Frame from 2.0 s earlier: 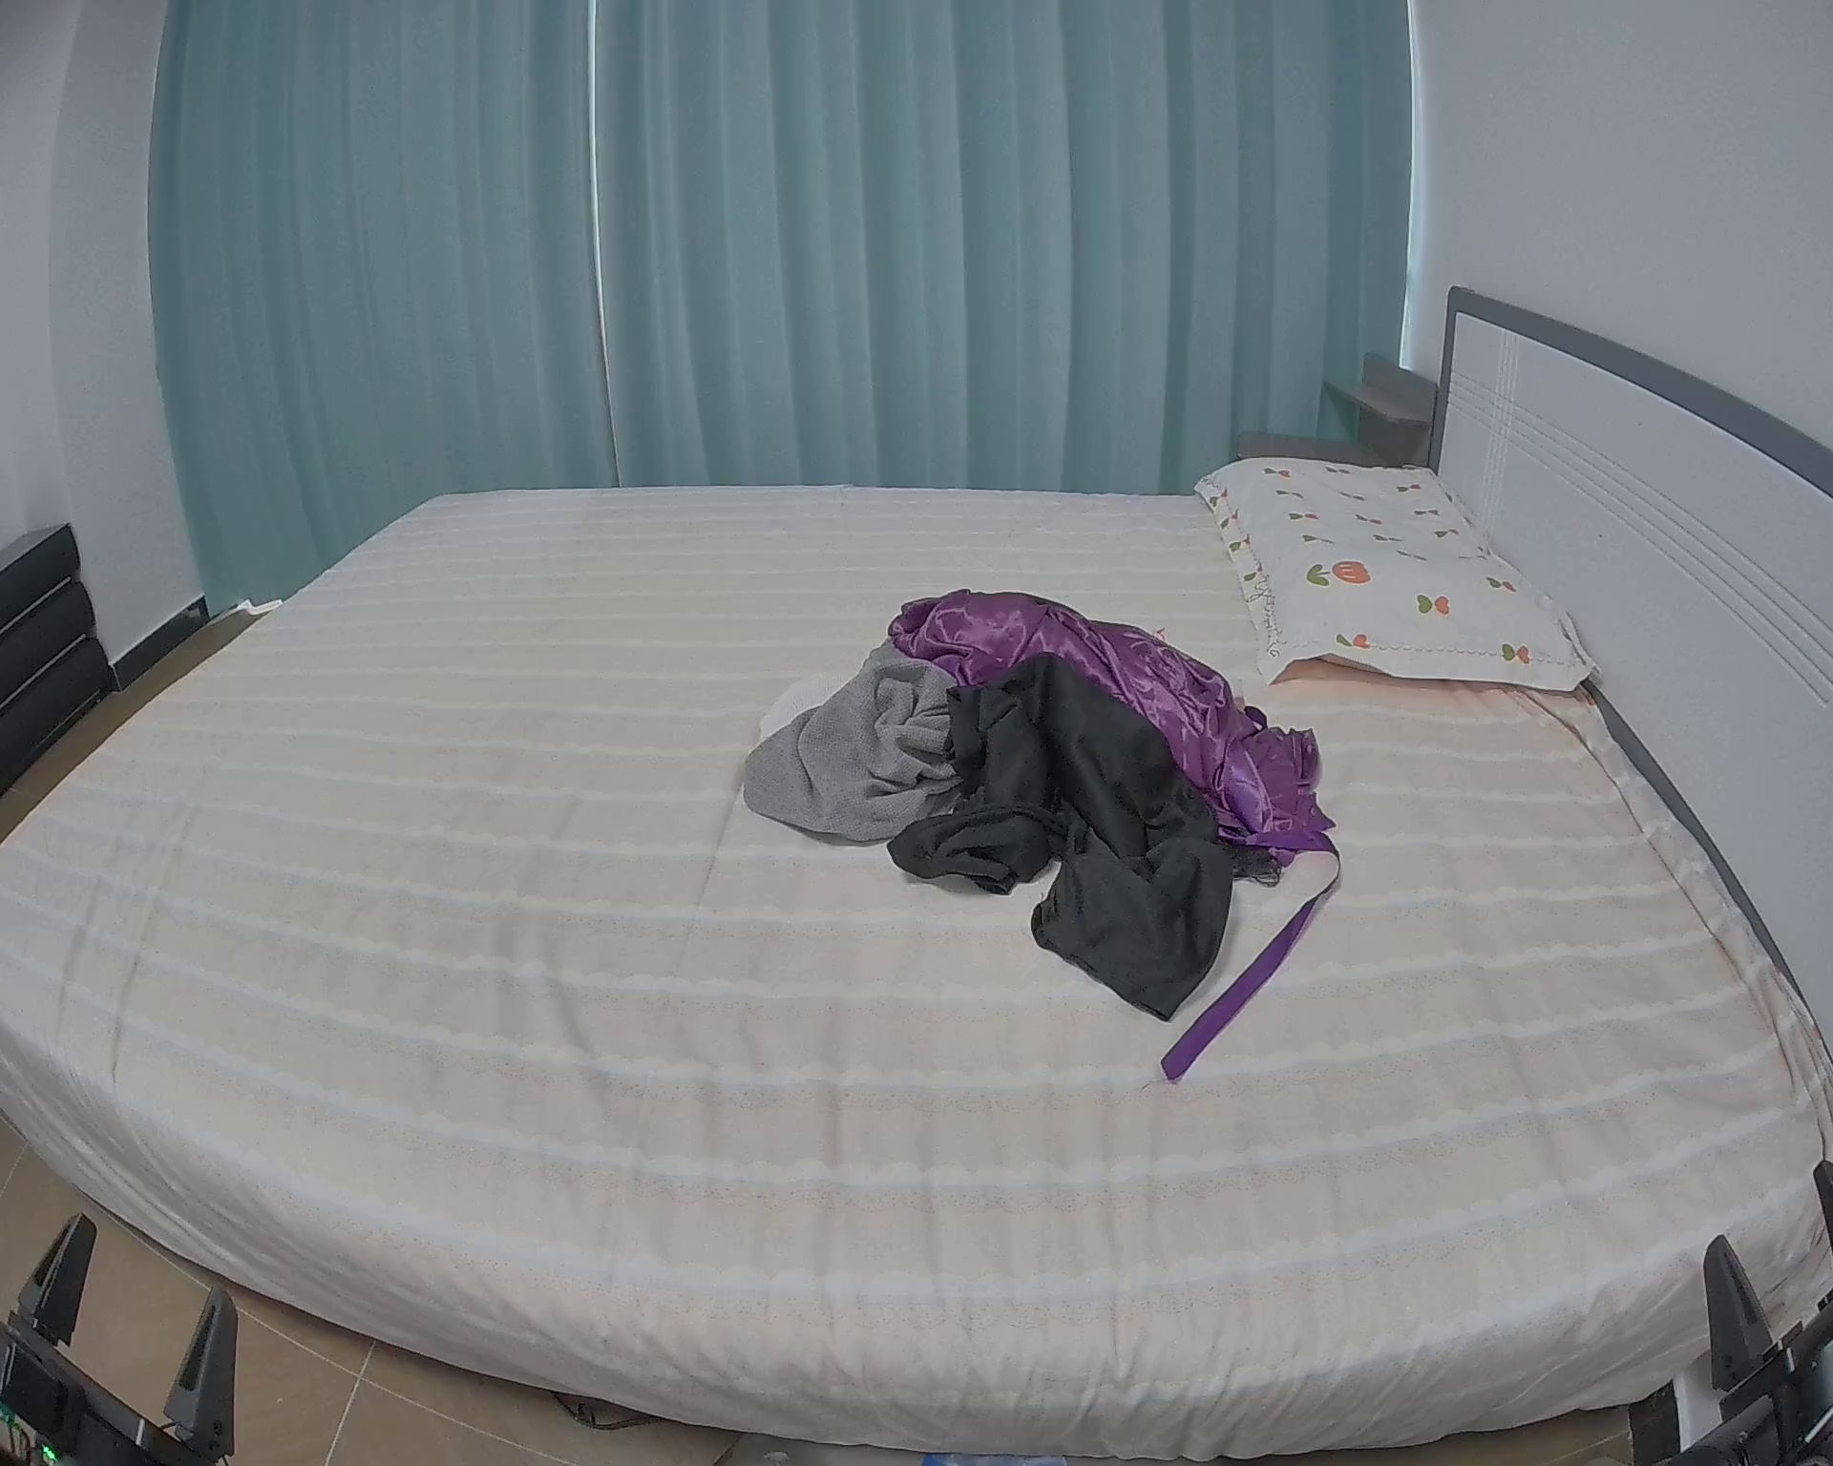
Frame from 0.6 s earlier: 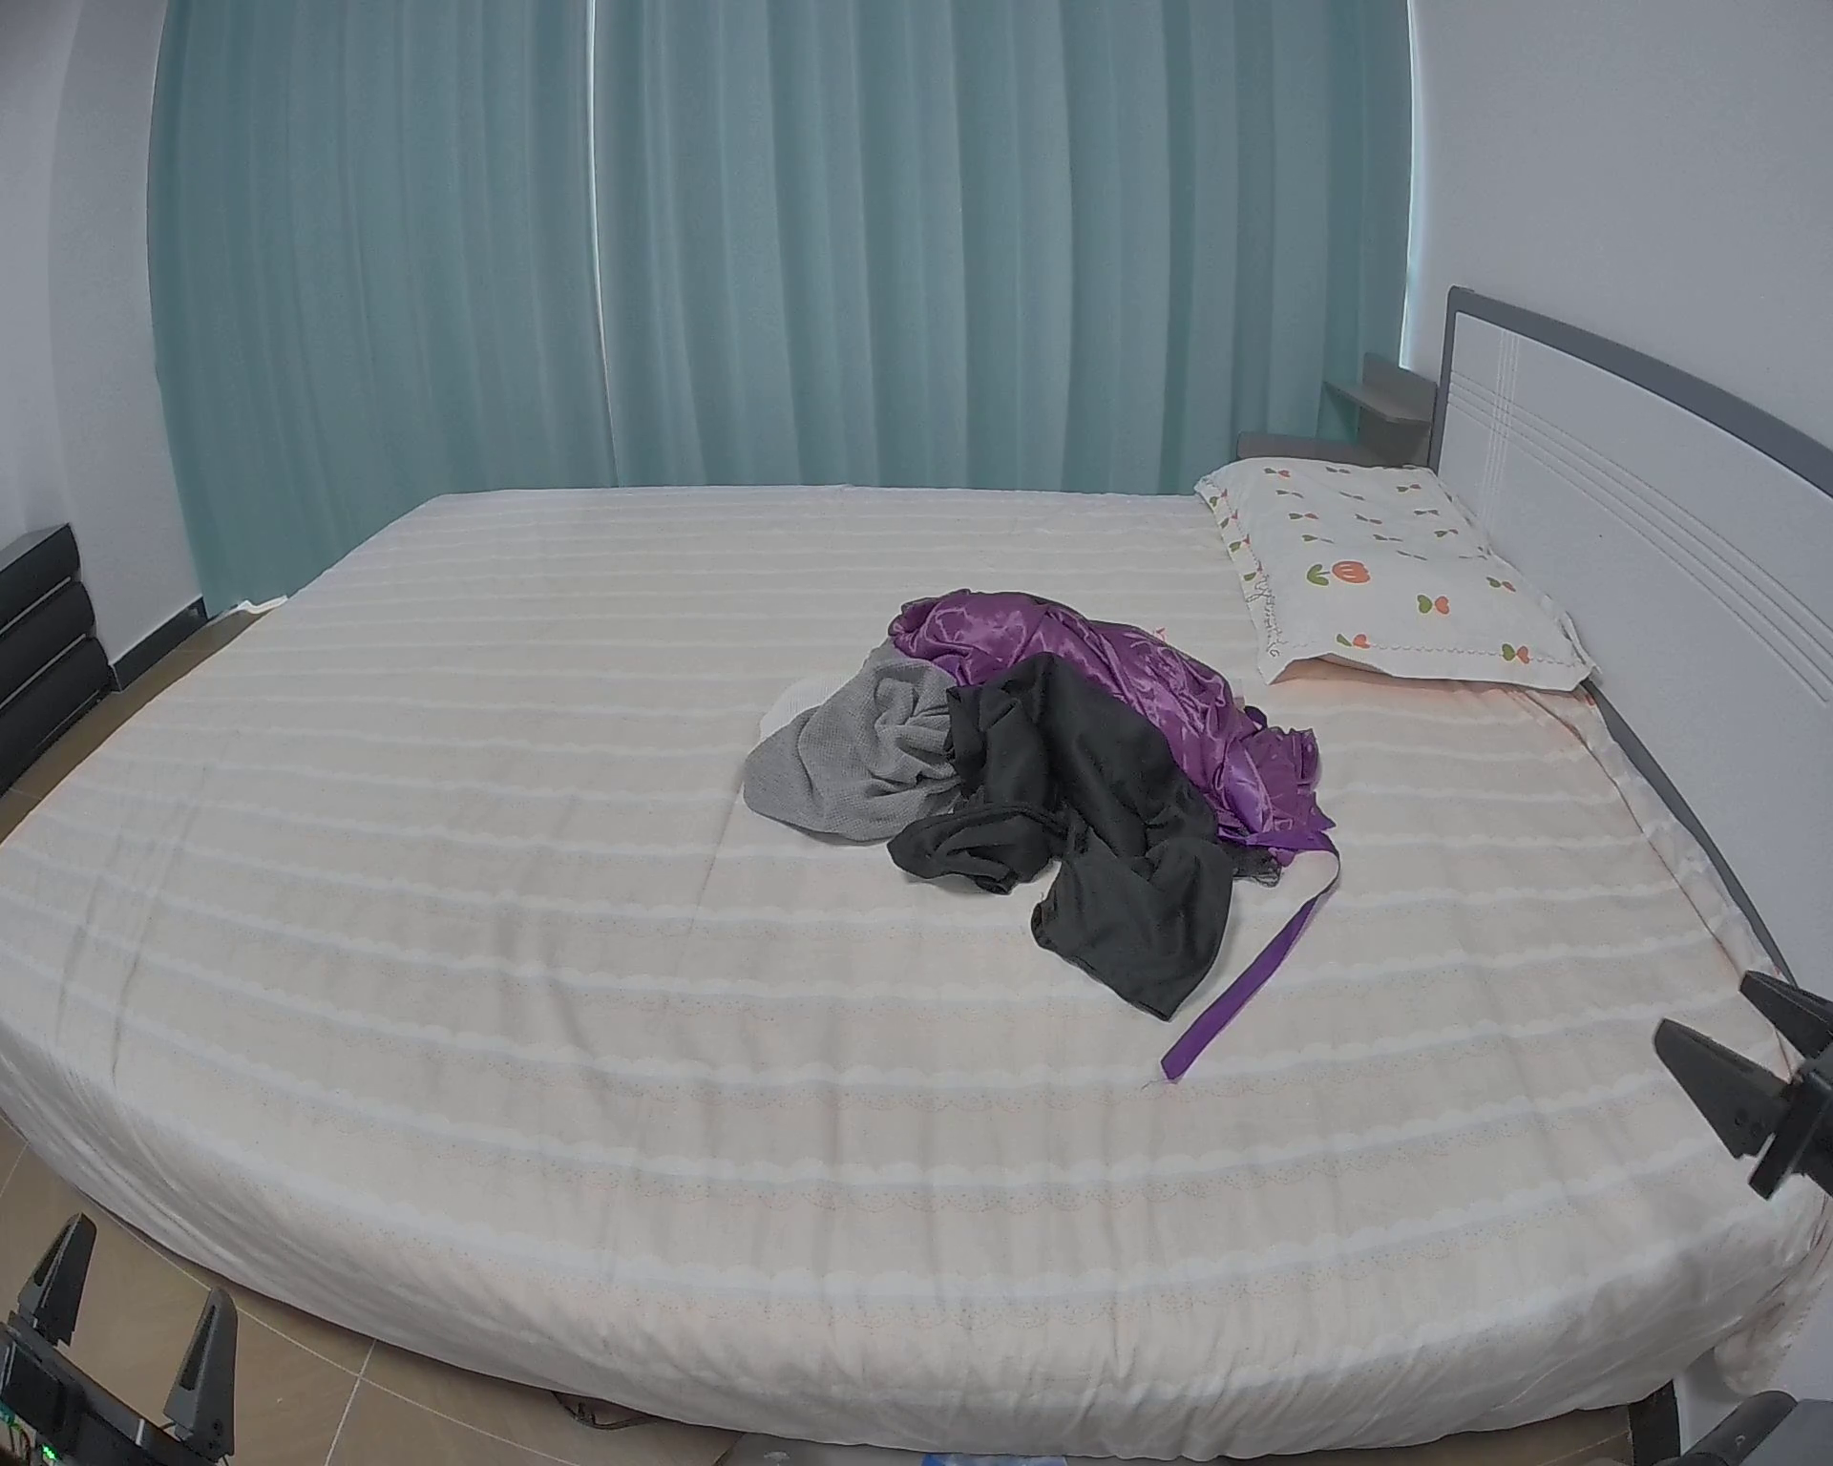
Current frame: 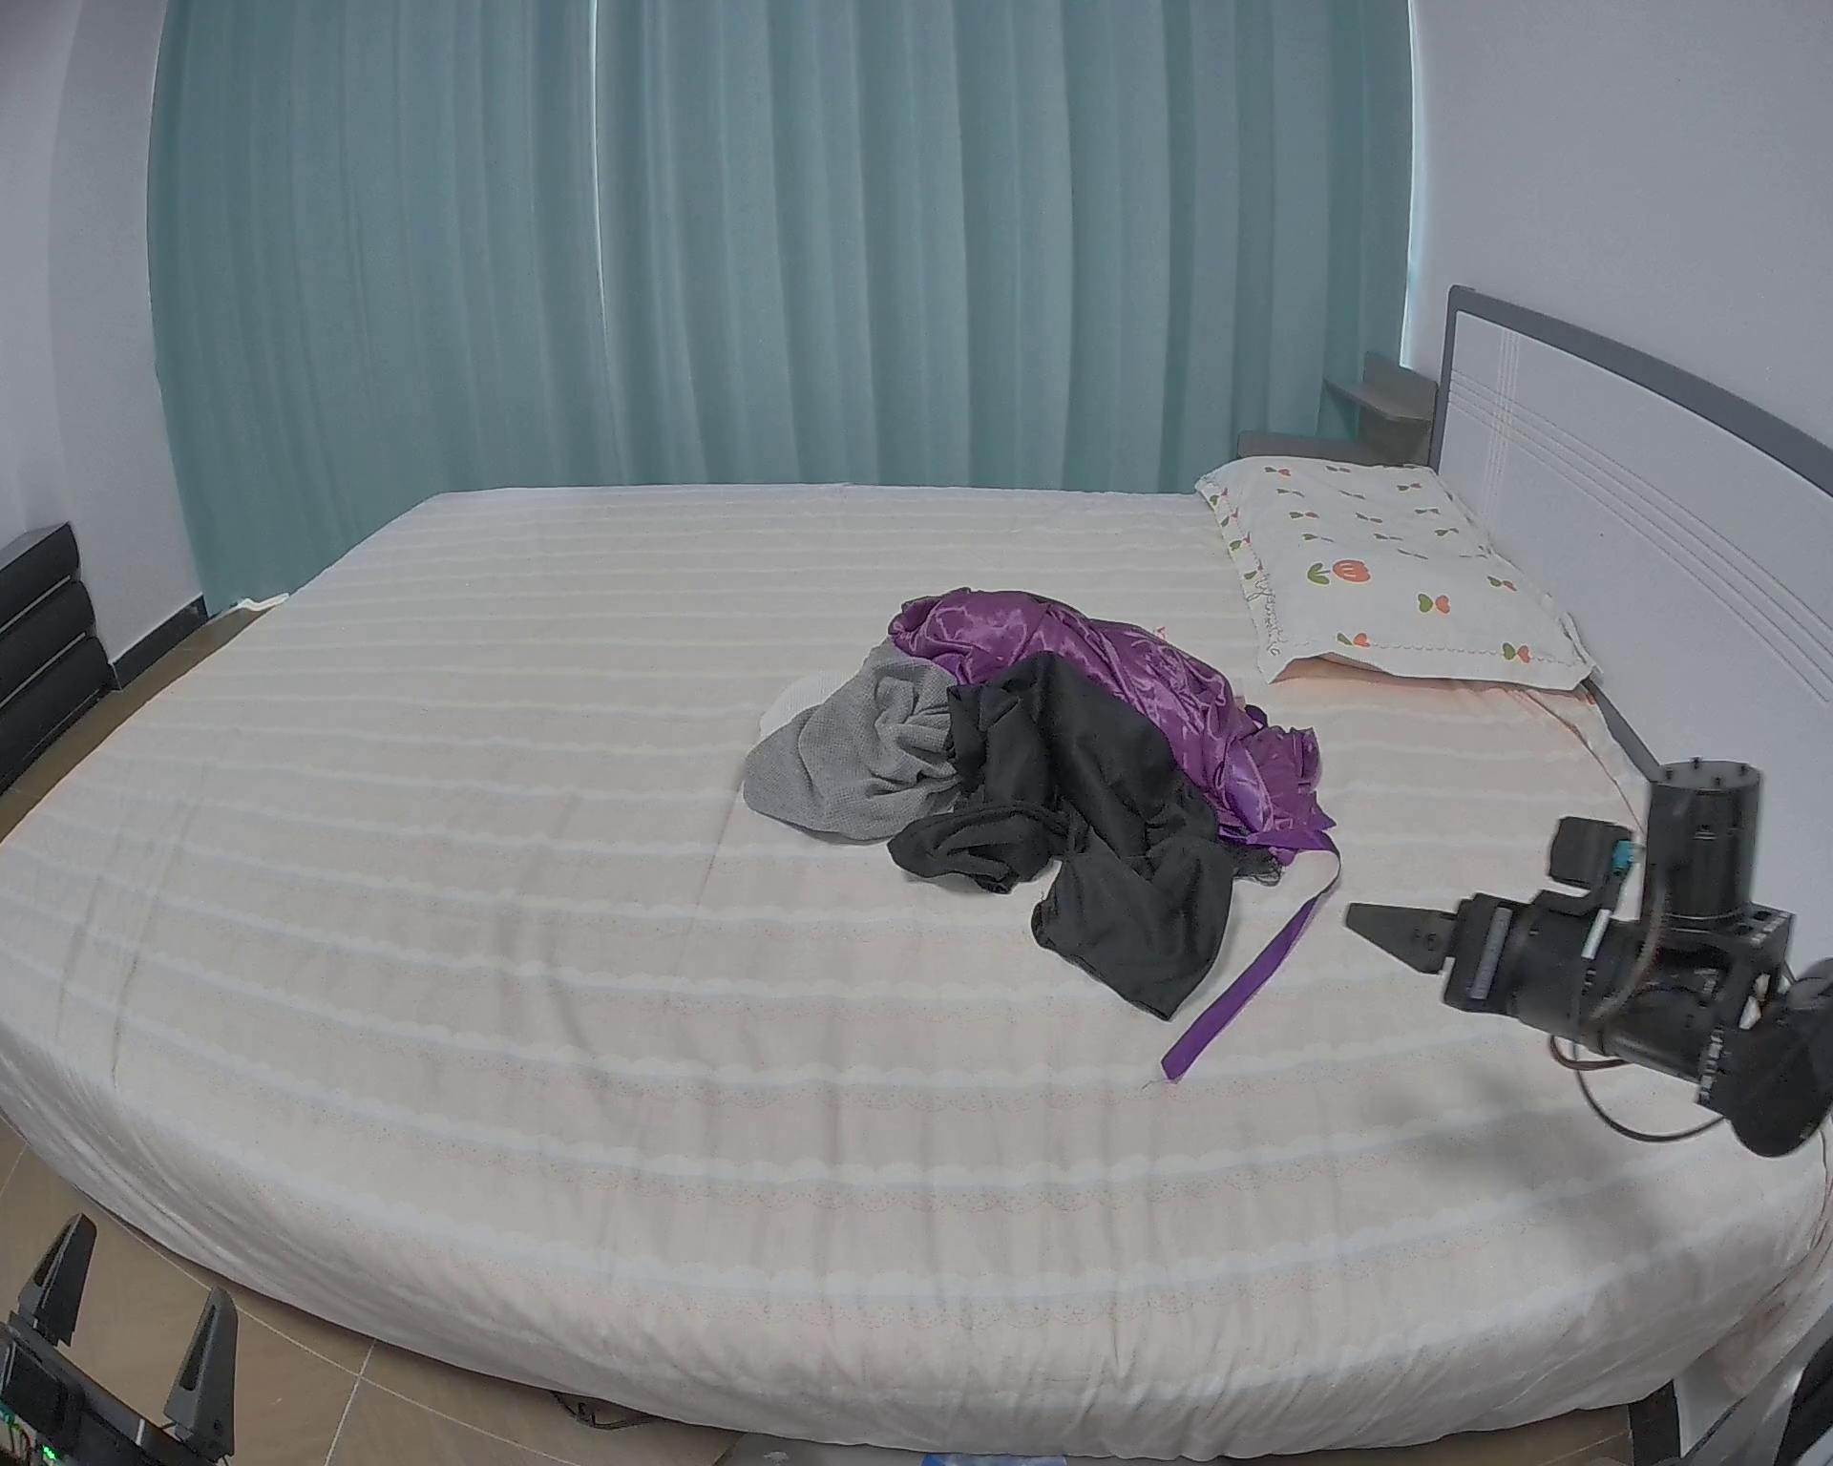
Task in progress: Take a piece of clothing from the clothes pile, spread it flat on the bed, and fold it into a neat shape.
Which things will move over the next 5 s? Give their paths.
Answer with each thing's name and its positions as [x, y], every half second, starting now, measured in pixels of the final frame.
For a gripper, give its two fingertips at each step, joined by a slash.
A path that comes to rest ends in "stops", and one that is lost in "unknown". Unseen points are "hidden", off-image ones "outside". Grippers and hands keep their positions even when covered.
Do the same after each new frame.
black T-shirt: [1083, 813] [1083, 813] [1083, 813] [1083, 813] [1083, 813] [1083, 813] [1083, 813] [1079, 805] [1095, 826] [1135, 845] [1165, 832]
robot's left gripper: [89, 1220]/[219, 1291] [89, 1220]/[219, 1291] [89, 1219]/[219, 1291] [89, 1220]/[219, 1291] [89, 1220]/[219, 1291] [89, 1220]/[219, 1291] [89, 1220]/[219, 1291] [89, 1220]/[219, 1291] [89, 1219]/[219, 1291] [83, 1214]/[212, 1285] [27, 1052]/[126, 1126]
robot's right gripper: [1356, 917]/[1460, 936] [1128, 867]/[1226, 911] [1098, 907]/[1194, 949] [1143, 897]/[1239, 942] [1145, 911]/[1240, 955] [1119, 921]/[1189, 950] [1135, 918]/[1141, 922] [1158, 879]/[1163, 883] [1187, 815]/[1191, 820] [1234, 698]/[1238, 704] [1239, 649]/[1243, 656]

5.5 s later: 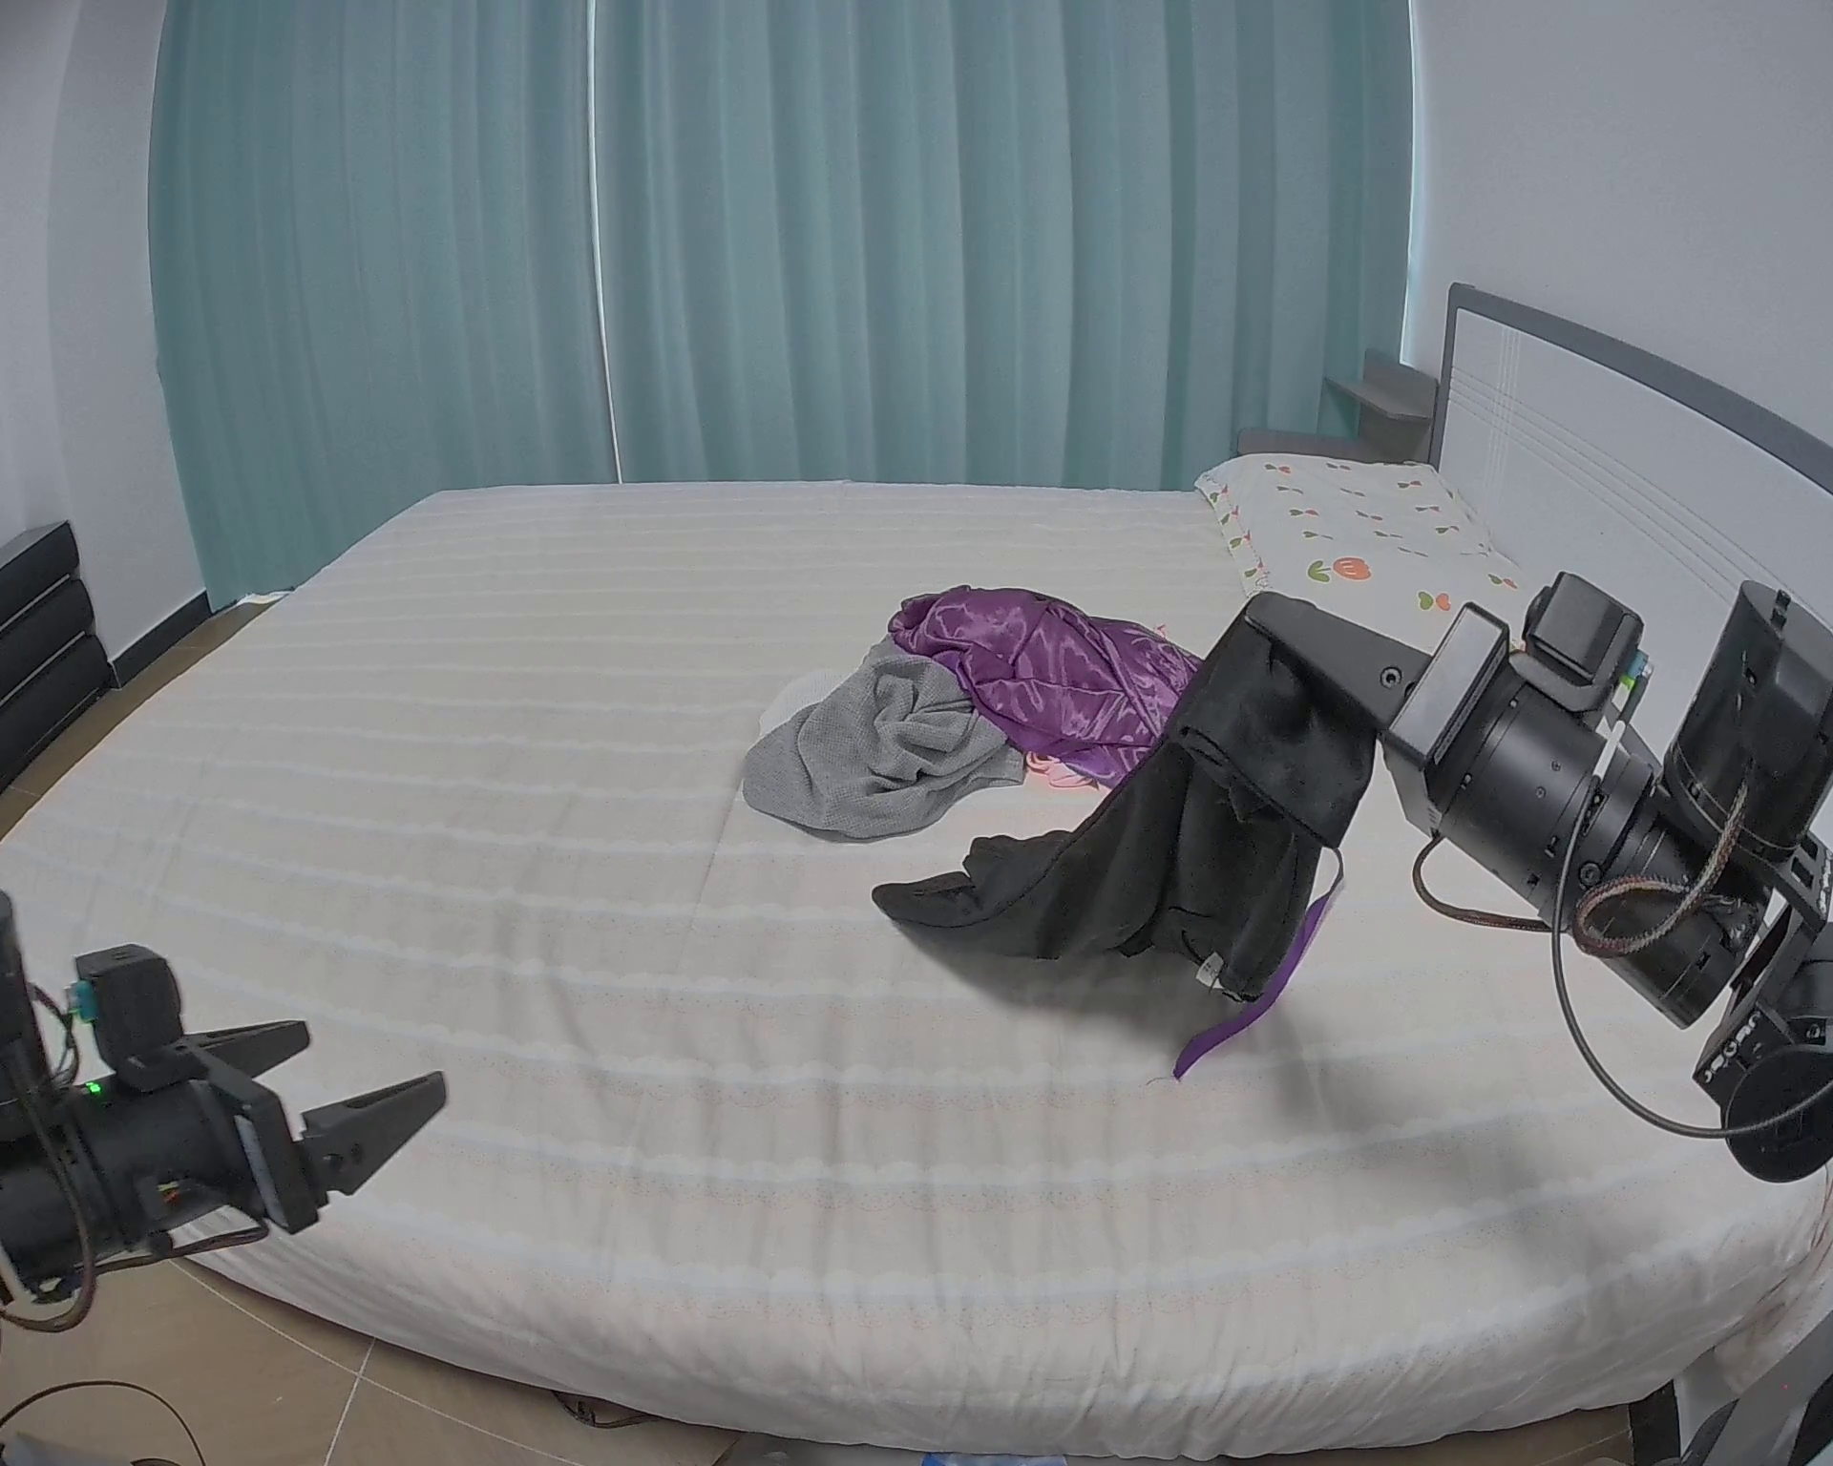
black T-shirt: [1194, 819] [1200, 818] [1201, 816] [1203, 816] [1203, 825] [1194, 836] [1136, 805] [1077, 774] [1055, 851] [1042, 955] [1037, 965]
robot's left gripper: [298, 1030]/[429, 1081] [570, 1058]/[713, 1096] [765, 1069]/[912, 1093] [894, 1020]/[1036, 1026] [962, 936]/[1094, 933] [947, 916]/[955, 915] [841, 830]/[850, 828] [711, 645]/[720, 641] [728, 832]/[737, 827] [742, 936]/[750, 931] [736, 949]/[744, 944]
robot's right gripper: [1263, 611]/[1267, 618] [1273, 590]/[1276, 597] [1270, 577]/[1274, 584] [1258, 567]/[1262, 574] [1253, 561]/[1257, 568] [1309, 554]/[1313, 561] [1357, 496]/[1360, 502] [1395, 397]/[1398, 404] [1318, 658]/[1321, 664] [1295, 813]/[1298, 819] [1301, 839]/[1305, 845]

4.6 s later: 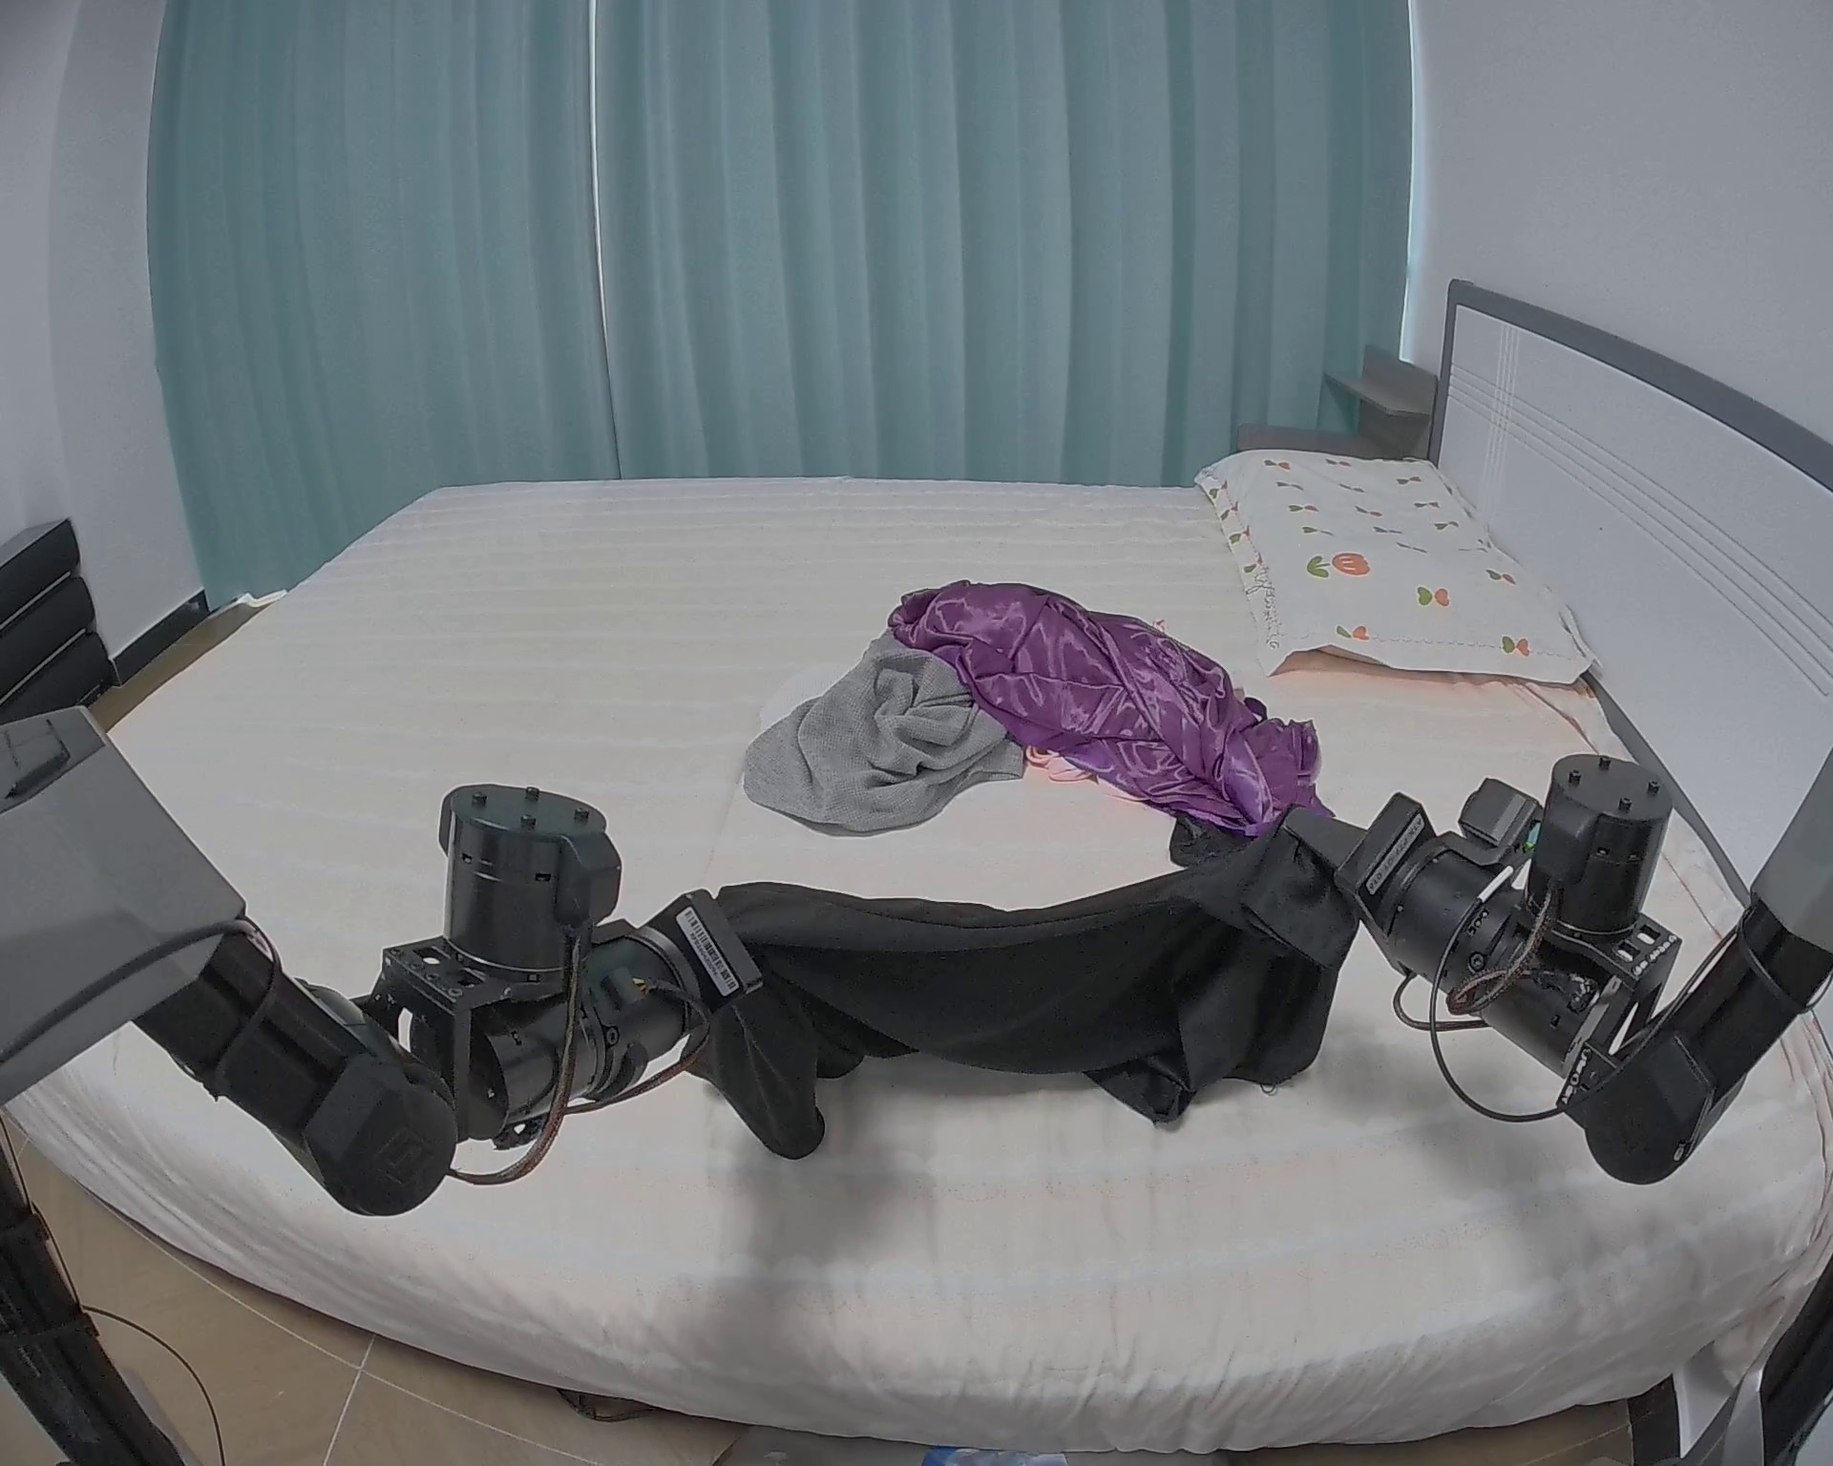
black T-shirt: [1040, 976] [1038, 964] [1045, 962] [1057, 962] [1064, 959] [1066, 960] [1065, 965] [1060, 968] [1063, 975] [1075, 953] [1087, 842]
robot's left gripper: [740, 949]/[747, 944] [737, 947]/[744, 942] [733, 937]/[740, 931] [724, 910]/[731, 904] [719, 899]/[725, 893] [713, 893]/[720, 887] [710, 891]/[717, 885] [706, 886]/[713, 879] [723, 881]/[729, 875] [720, 899]/[728, 892] [639, 775]/[647, 767]
robot's right gripper: [1296, 823]/[1300, 829] [1301, 838]/[1305, 844] [1308, 823]/[1312, 829] [1311, 814]/[1315, 820] [1313, 810]/[1316, 816] [1318, 797]/[1321, 803] [1318, 800]/[1322, 806] [1318, 800]/[1322, 806] [1333, 816]/[1337, 822] [1411, 802]/[1414, 808] [1555, 605]/[1556, 613]

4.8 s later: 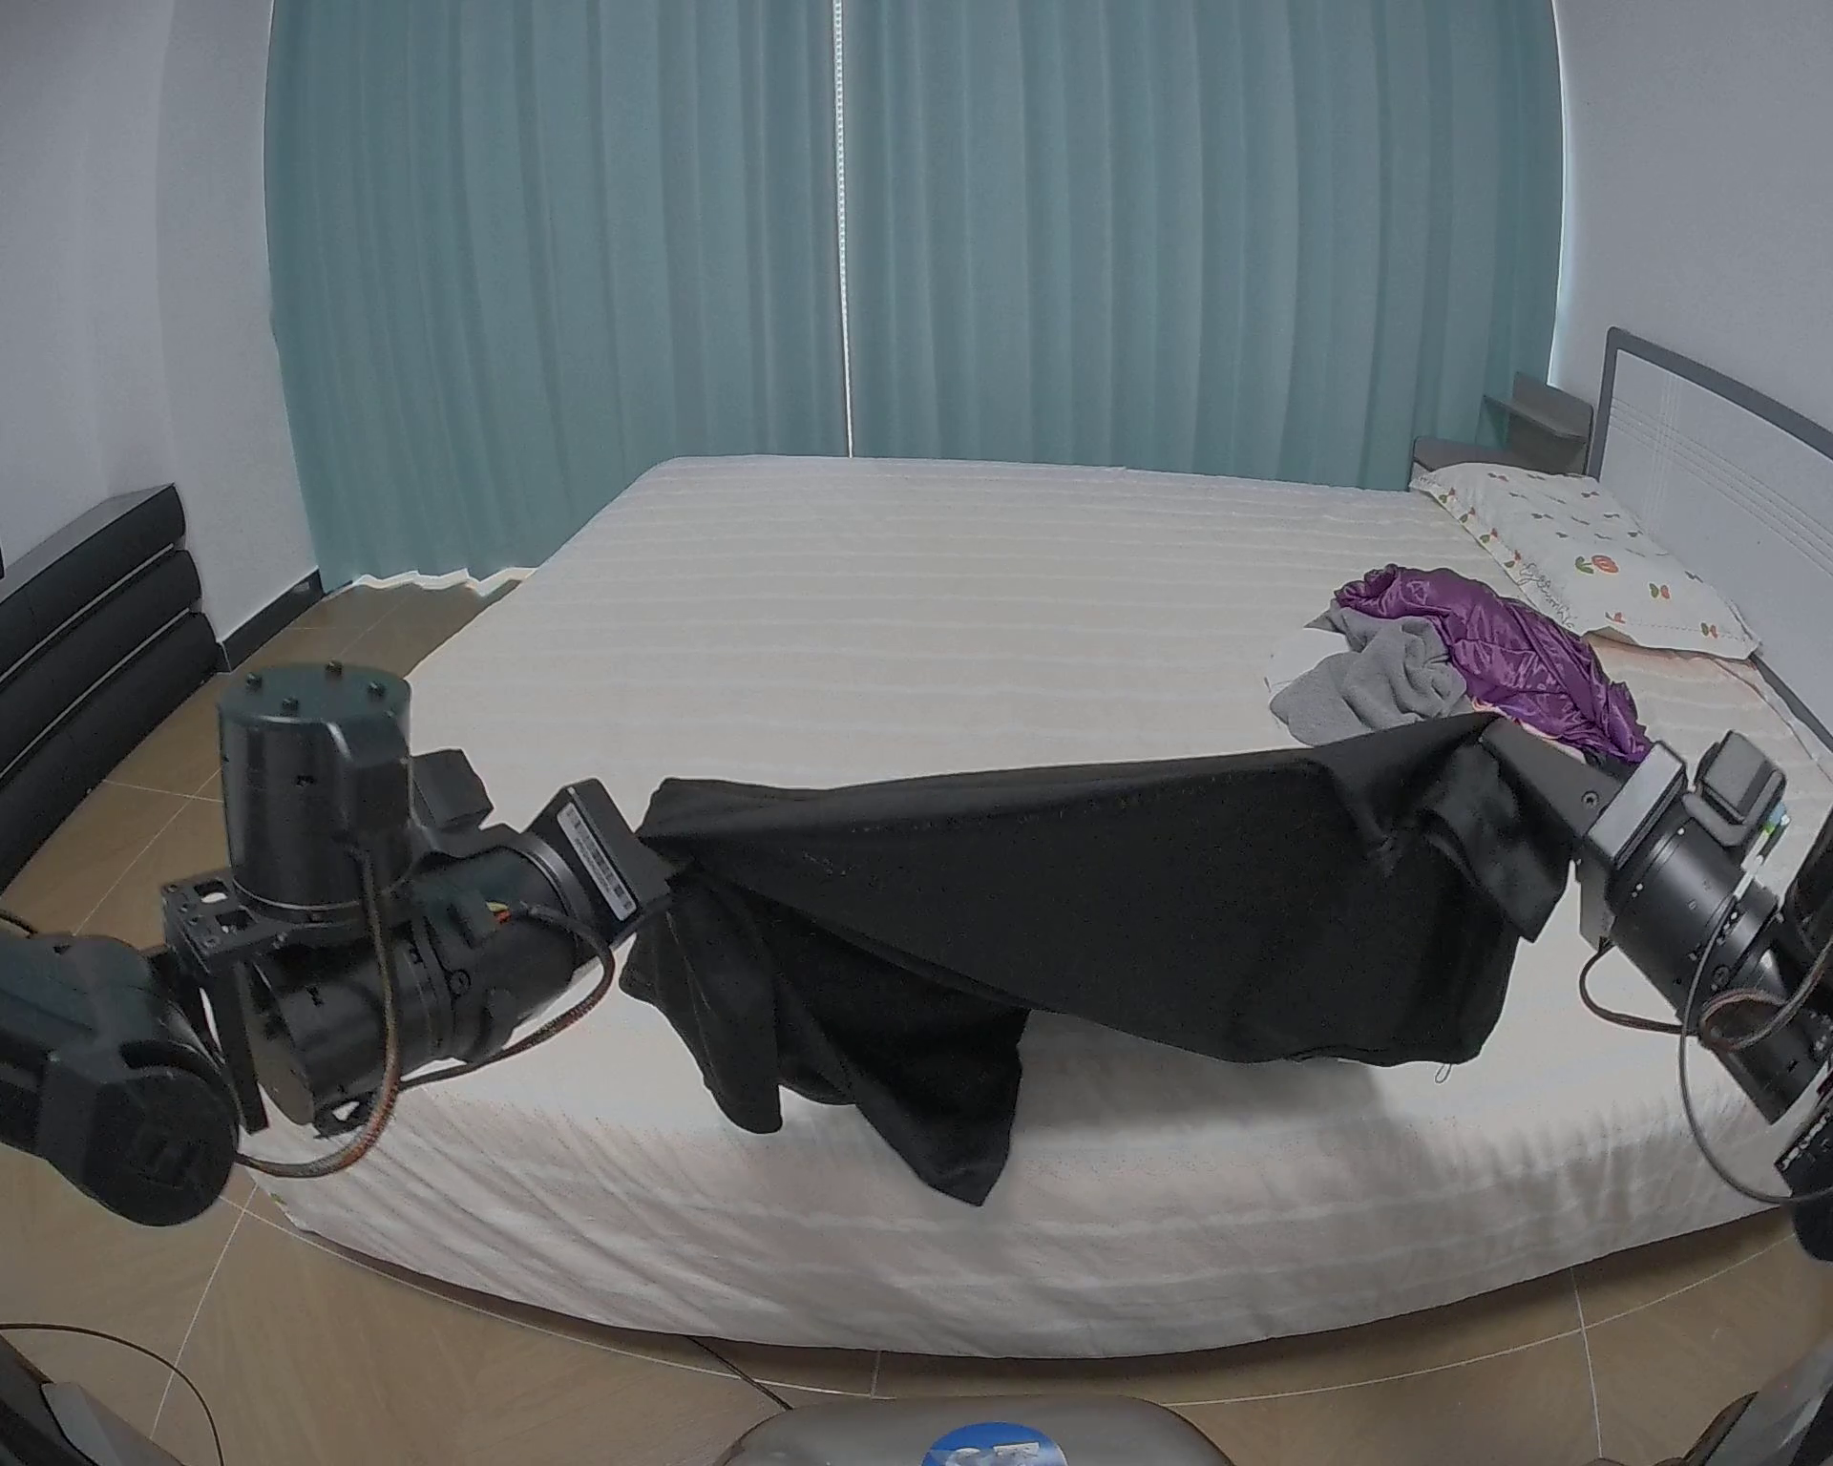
black T-shirt: [1080, 919] [1097, 727] [1131, 785] [1103, 925] [1094, 999] [1091, 1005] stops
robot's left gripper: [674, 849]/[681, 842] [653, 602]/[661, 592] [764, 592]/[772, 585] [812, 729]/[819, 723] [814, 828]/[874, 784] [760, 824]/[851, 750] [758, 902]/[857, 838] [734, 917]/[840, 851] [721, 978]/[829, 902] [774, 973]/[888, 900] [803, 949]/[861, 911]
robot's right gripper: [1500, 730]/[1502, 737] [1616, 364]/[1617, 374] [1476, 398]/[1480, 406] [1351, 582]/[1355, 588] [1280, 696]/[1308, 726] [1285, 685]/[1349, 762] [1285, 738]/[1344, 817] [1296, 784]/[1353, 864] [1341, 857]/[1392, 944] [1353, 880]/[1401, 969] [1351, 887]/[1400, 975]

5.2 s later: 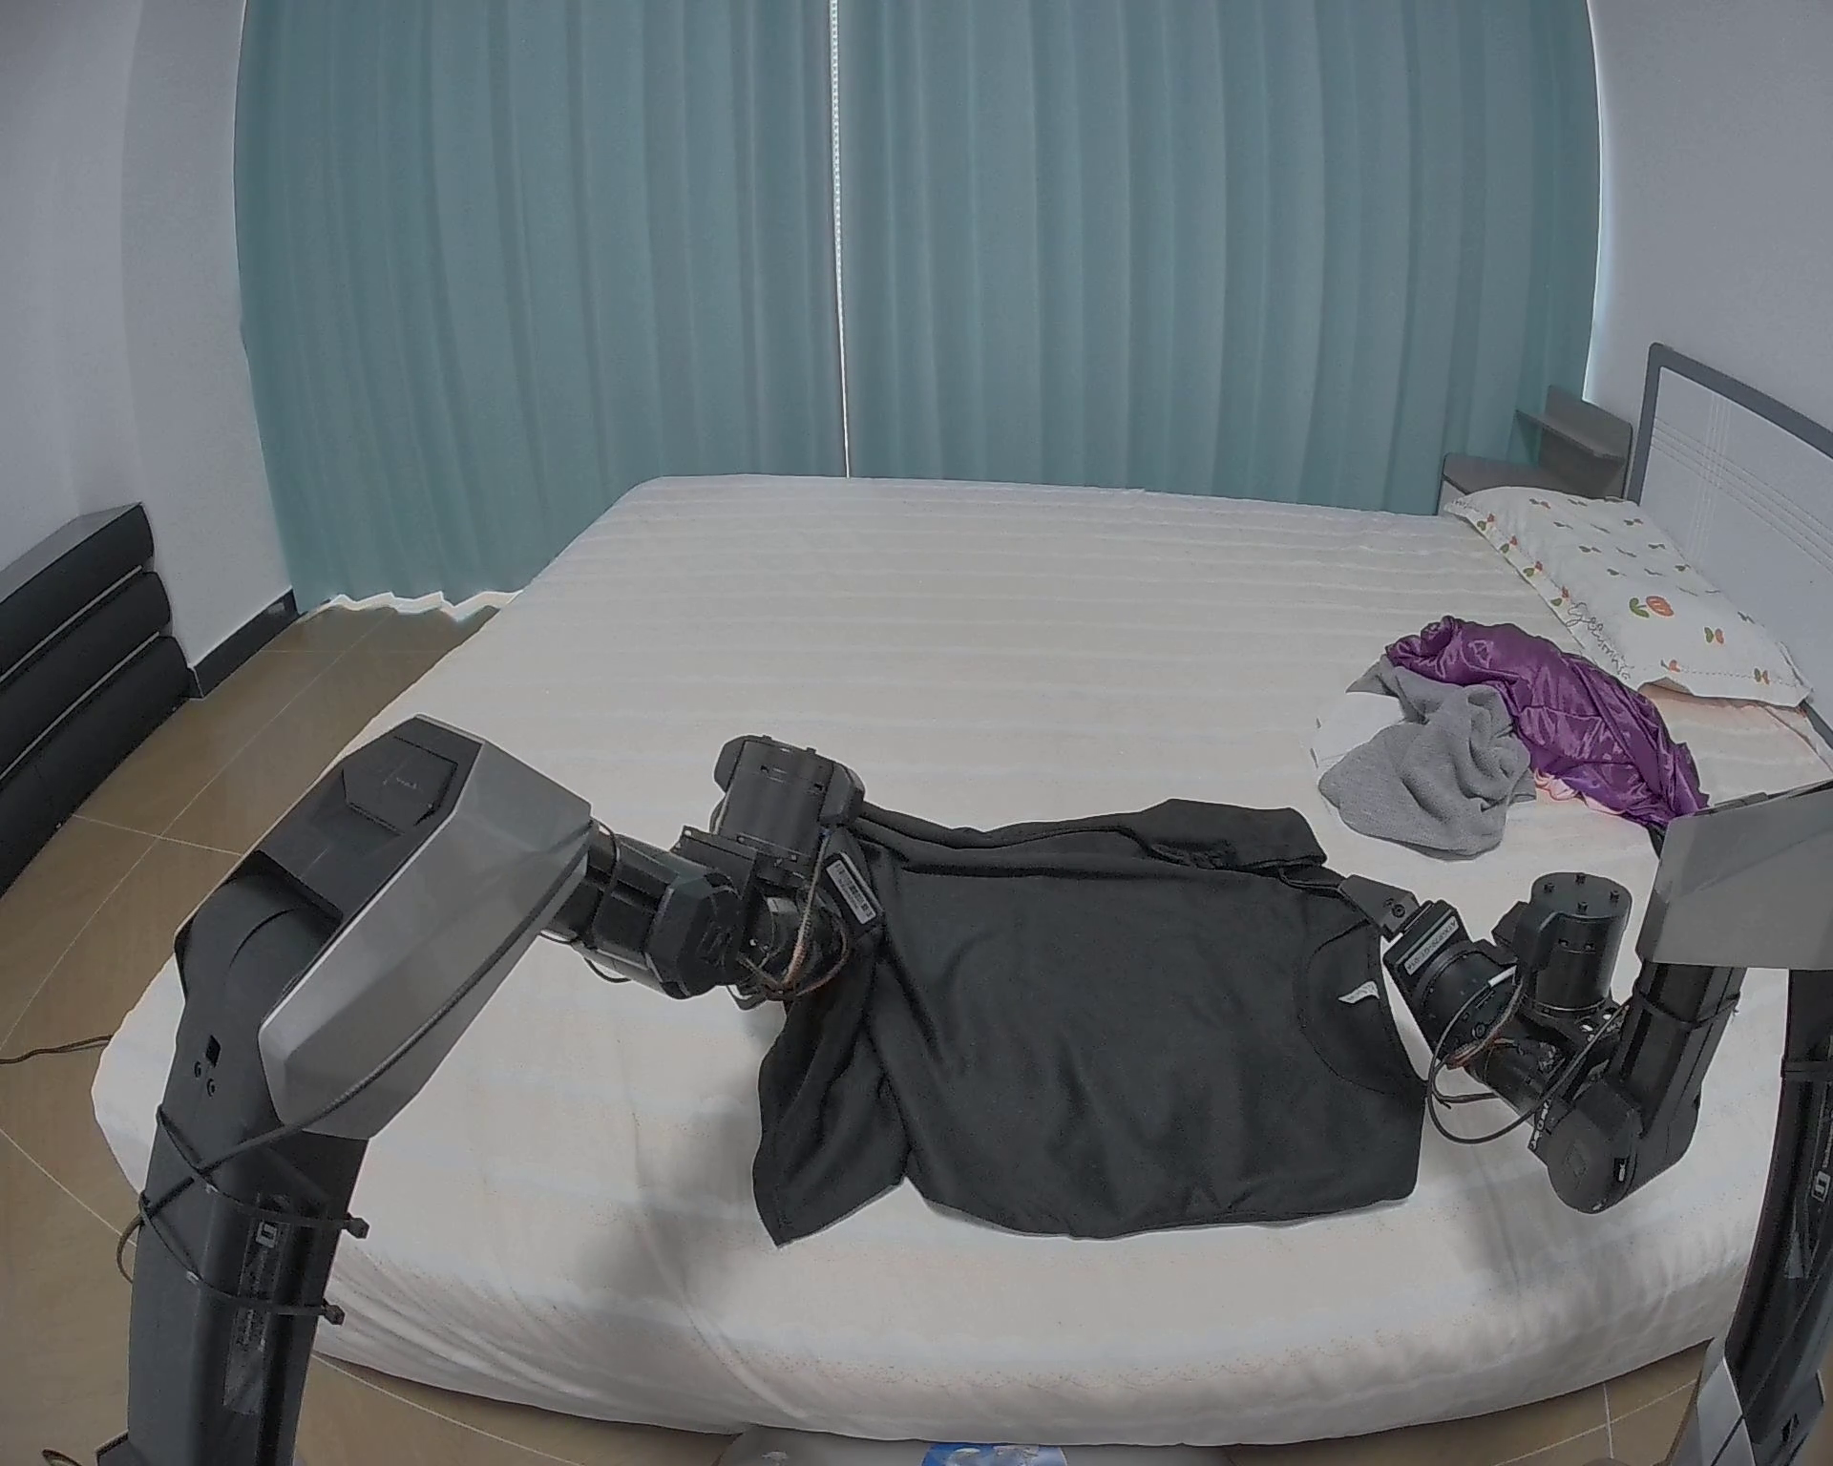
black T-shirt: [1086, 1014] [1071, 1006] [1064, 1003] [1060, 1001] [1055, 996] [1052, 987] [1051, 969] [1031, 970] [1017, 974] [1014, 974] [995, 978]
robot's left gripper: [815, 929]/[821, 925] [741, 818]/[747, 813] [696, 759]/[701, 754] [617, 816]/[692, 730] [596, 932]/[680, 840] [632, 1050]/[709, 941] [640, 1101]/[719, 992] [651, 1084]/[730, 977] [636, 1063]/[723, 970] [645, 1007]/[649, 1002] [547, 1042]/[552, 1037]
robot's right gripper: [1350, 888]/[1399, 976] [1348, 893]/[1398, 981] [1346, 894]/[1395, 982] [1347, 897]/[1395, 984] [1358, 897]/[1407, 985] [1369, 937]/[1417, 1028] [1368, 979]/[1416, 1071] [1366, 982]/[1414, 1073] [1368, 981]/[1415, 1074] [1369, 982]/[1415, 1075] [1361, 1010]/[1414, 1097]

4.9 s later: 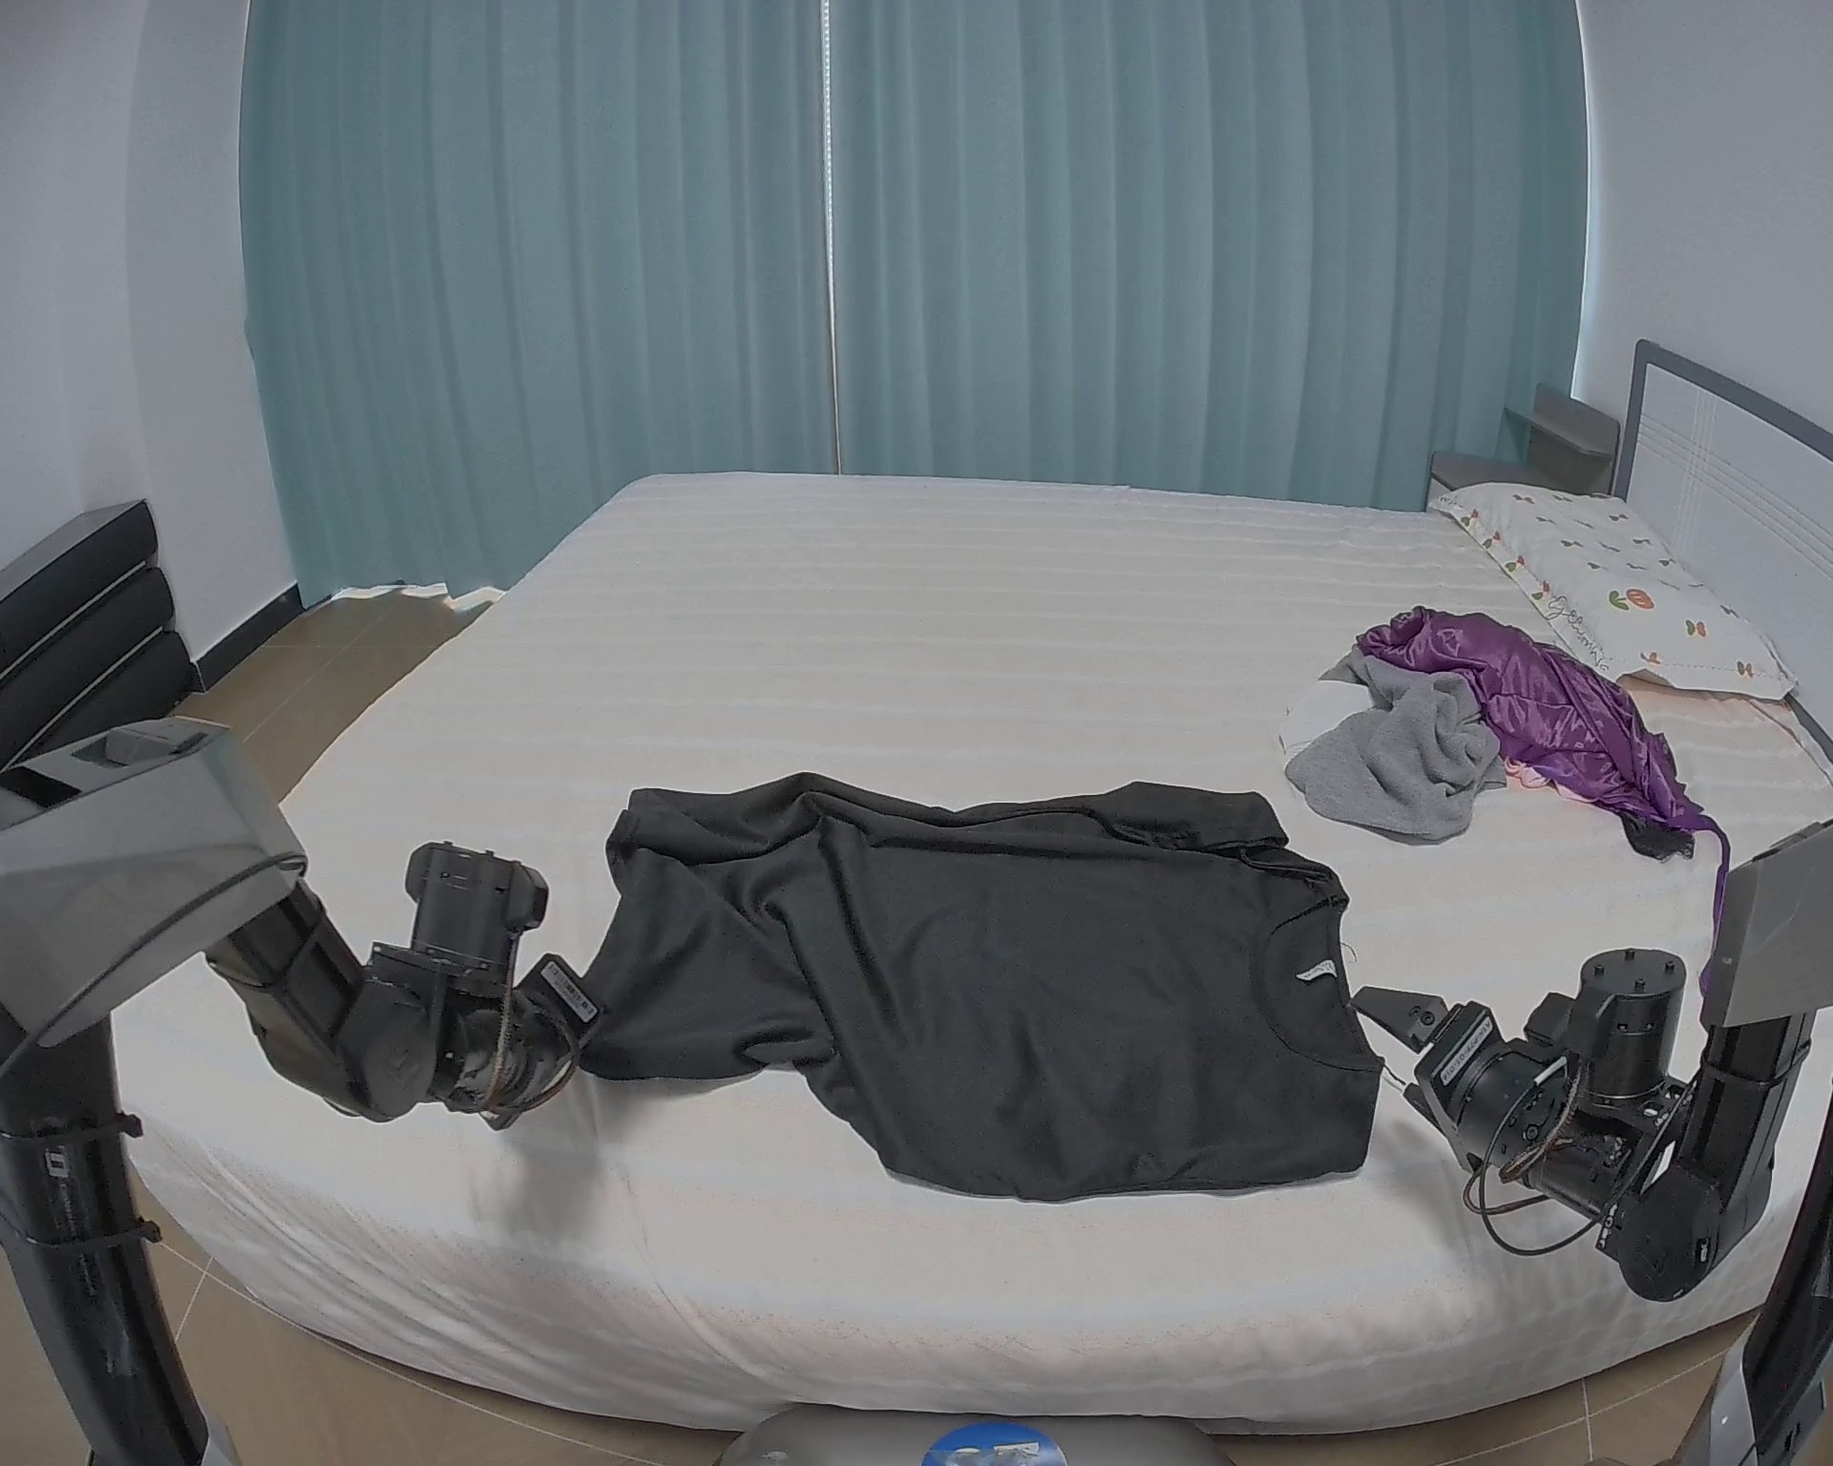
black T-shirt: [1002, 976] [965, 985] [945, 980] [927, 959] [904, 938] [899, 935] [899, 937] [899, 939] [902, 941] [917, 960] [945, 1008]
robot's left gripper: [571, 1038]/[576, 1032] [466, 1044]/[471, 1039] [428, 1060]/[433, 1055] [438, 1055]/[442, 1050] [451, 1070]/[455, 1065] [459, 1086]/[463, 1081] [458, 1090]/[462, 1085] [463, 1092]/[467, 1087] [463, 1093]/[467, 1088] [462, 1105]/[467, 1100] [464, 1136]/[470, 1132]
robot's right gripper: [1362, 1000]/[1412, 1090] [1330, 1061]/[1394, 1137] [1337, 1054]/[1343, 1060] [1342, 914]/[1346, 919] [1289, 820]/[1293, 825] [1234, 795]/[1295, 865] [1229, 884]/[1299, 957] [1161, 967]/[1238, 1031] [1181, 1004]/[1189, 1009] [1283, 1039]/[1287, 1043] [1394, 1182]/[1398, 1185]

